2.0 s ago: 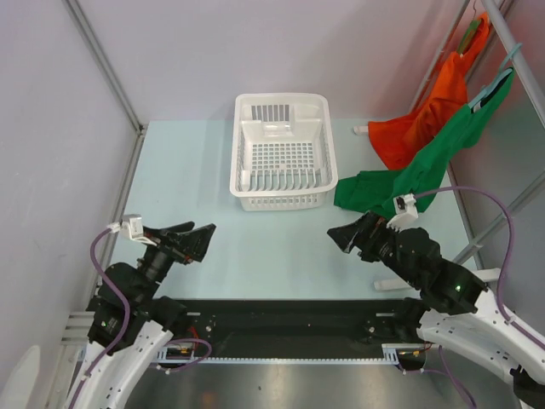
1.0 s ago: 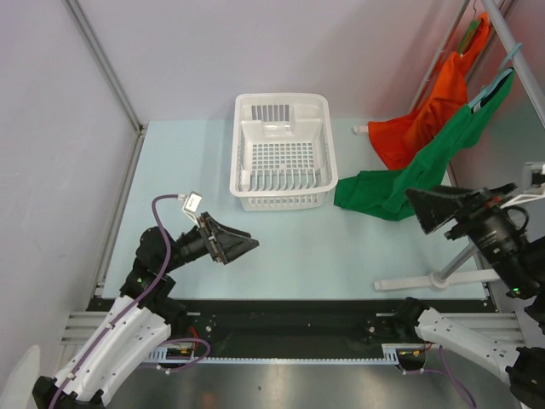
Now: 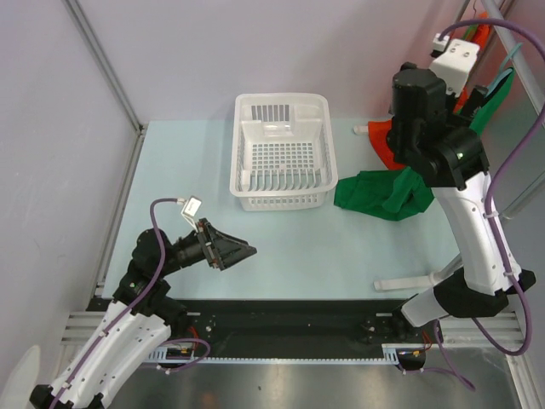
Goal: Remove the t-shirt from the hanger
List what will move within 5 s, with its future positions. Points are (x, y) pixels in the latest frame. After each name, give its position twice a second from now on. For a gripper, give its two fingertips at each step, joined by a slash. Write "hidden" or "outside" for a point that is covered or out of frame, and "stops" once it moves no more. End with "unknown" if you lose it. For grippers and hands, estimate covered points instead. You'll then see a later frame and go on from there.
green t-shirt: (423, 164) (424, 163) (426, 161) (419, 153) (389, 192) (362, 214) (354, 219) (348, 221) (323, 230) (314, 238) (312, 243)
teal plastic hanger: (490, 92) (490, 92) (489, 88) (465, 75) (404, 141) (368, 181) (359, 189) (358, 191) (332, 197) (321, 205) (321, 210)
orange t-shirt: (429, 111) (429, 110) (428, 107) (422, 101) (423, 100) (423, 104) (423, 106) (422, 109) (416, 122) (415, 126) (415, 126)
robot's left gripper: (247, 243)/(255, 248) (247, 245)/(256, 249) (247, 246)/(256, 249) (247, 246)/(256, 249) (276, 253)/(286, 261) (320, 228)/(340, 253) (337, 221)/(359, 243) (335, 223)/(338, 225) (291, 236)/(294, 238) (281, 247)/(283, 249) (280, 250)/(282, 253)
robot's right gripper: (420, 95)/(463, 111) (462, 97)/(494, 116) (461, 109)/(465, 112) (439, 97)/(444, 99) (389, 172)/(394, 173) (348, 192)/(351, 194) (338, 199)/(340, 201) (329, 200)/(342, 207) (342, 204)/(373, 196) (299, 201)/(325, 182) (304, 195)/(318, 185)

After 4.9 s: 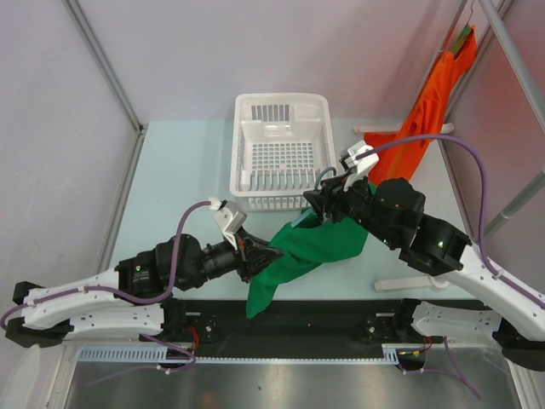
green t-shirt: (312, 243) (314, 243) (322, 240) (329, 243) (320, 261) (299, 243) (293, 249) (293, 255) (291, 254) (280, 259) (281, 186)
teal plastic hanger: (318, 210) (327, 208) (347, 208) (345, 211) (284, 216) (374, 223) (379, 223) (369, 224) (370, 225) (366, 227) (364, 228)
robot's left gripper: (280, 249)/(282, 251) (281, 249)/(283, 252) (277, 252)/(281, 256) (221, 233)/(221, 233) (276, 240)/(276, 240) (254, 209)/(254, 209) (258, 203)/(258, 203) (281, 245)/(308, 260) (289, 255)/(306, 267) (281, 269)/(282, 270) (274, 188)/(275, 188)
robot's right gripper: (305, 192)/(321, 181) (309, 189)/(311, 187) (347, 178)/(351, 177) (403, 183)/(406, 183) (302, 178)/(304, 178) (367, 169)/(368, 168) (383, 170)/(384, 169) (383, 176)/(385, 175) (381, 181)/(383, 180) stops

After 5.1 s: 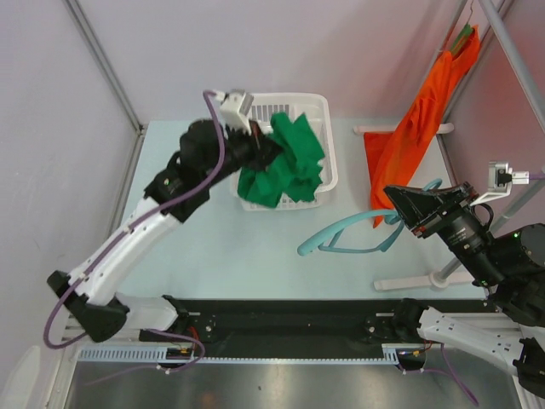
green t-shirt: (283, 162) (298, 160) stops
teal plastic hanger: (364, 228) (372, 228) (345, 245) (332, 256) (328, 254) (307, 226) (304, 217) (311, 215) (328, 193) (394, 159) (437, 143)
robot's left gripper: (280, 146)/(281, 146) (253, 155)/(282, 157) (235, 214)/(253, 228) (262, 222)/(276, 240) (286, 253)/(293, 264) (262, 242)/(265, 243) (264, 240)/(266, 241) (272, 239)/(275, 241) (258, 238)/(273, 249) (243, 239)/(259, 249) (248, 242)/(265, 252)
robot's right gripper: (383, 185)/(385, 184) (389, 184)/(390, 183) (353, 201)/(356, 200) (334, 221)/(336, 220) (334, 219)/(336, 218) (326, 215)/(356, 209) (283, 209)/(301, 211) (269, 221)/(279, 224) (280, 217)/(280, 217) (344, 165)/(344, 165) (387, 126)/(387, 126)

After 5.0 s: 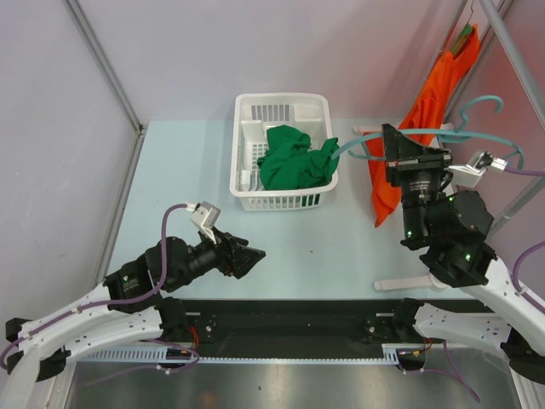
teal plastic hanger: (439, 142) (463, 147) (474, 149) (480, 144) (483, 137) (486, 138) (486, 139) (485, 145) (490, 149) (496, 158) (497, 170)
robot's left gripper: (248, 242)/(265, 252) (251, 244)/(267, 254) (253, 245)/(269, 255) (254, 245)/(270, 255) (254, 246)/(269, 256) (251, 246)/(264, 256) (281, 211)/(296, 233) (367, 108)/(383, 147) (407, 118)/(418, 155) (430, 157)/(430, 161) (423, 177)/(425, 183)
robot's right gripper: (387, 126)/(387, 126) (439, 117)/(439, 117) (452, 123)/(452, 123) (461, 112)/(461, 112) (466, 105)/(466, 105) (470, 106)/(470, 106) (464, 113)/(464, 114) (459, 120)/(459, 120) (460, 126)/(460, 127) (467, 131)/(467, 132) (459, 130)/(456, 140)

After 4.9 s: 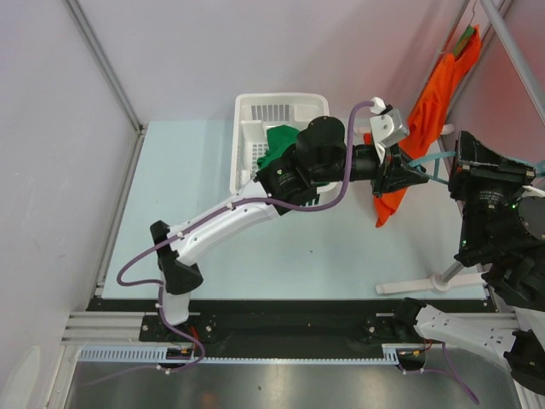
teal plastic hanger: (498, 170) (492, 170) (488, 171) (498, 183) (483, 192) (470, 196) (464, 198) (472, 194) (478, 185) (476, 185) (493, 183)
white and grey clothes rack: (487, 151) (487, 151) (485, 151) (487, 151) (473, 154) (468, 156) (468, 156) (468, 156) (468, 156) (468, 156) (479, 159)
robot's left gripper: (426, 172)/(428, 177) (418, 179)/(420, 184) (410, 180)/(413, 185) (381, 167)/(401, 202) (302, 224)/(314, 259) (280, 238)/(292, 271) (285, 241)/(297, 273) (284, 243)/(296, 274) (274, 241)/(287, 271) (268, 245)/(281, 275) (270, 247)/(282, 275)
robot's right gripper: (461, 131)/(459, 139) (453, 132)/(452, 134) (453, 127)/(447, 154) (459, 147)/(467, 174) (400, 195)/(426, 196) (401, 213)/(430, 212) (468, 217)/(485, 221) (431, 235)/(447, 203) (341, 96)/(365, 96) (378, 110)/(412, 116) (427, 110)/(462, 120)

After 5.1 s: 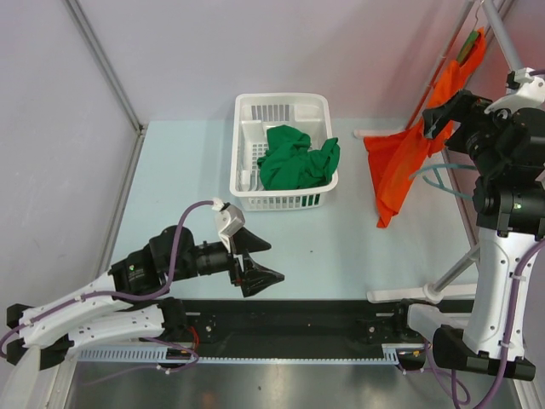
orange t-shirt: (417, 133) (416, 132) (416, 132) (416, 132) (416, 132) (416, 131) (419, 120) (392, 128) (338, 178) (297, 202) (272, 231)
green hanger with metal hook: (467, 47) (462, 47) (462, 47) (462, 47) (462, 47) (462, 47) (461, 36) (421, 39) (335, 105) (265, 179) (252, 183)
robot's left gripper: (270, 247)/(283, 276) (268, 248)/(280, 277) (267, 249)/(279, 278) (268, 251)/(280, 279) (274, 254)/(287, 281) (275, 254)/(287, 282) (274, 254)/(286, 282) (270, 251)/(283, 279) (238, 230)/(257, 247) (214, 201)/(230, 215) (227, 192)/(249, 209)
robot's right gripper: (427, 111)/(464, 120) (410, 109)/(450, 116) (375, 83)/(419, 89) (407, 69)/(443, 79) (429, 77)/(458, 89) (430, 91)/(437, 94) (434, 84)/(434, 84) (401, 80)/(401, 81) (343, 163)/(343, 163) (315, 224)/(315, 223) (304, 221)/(304, 221)

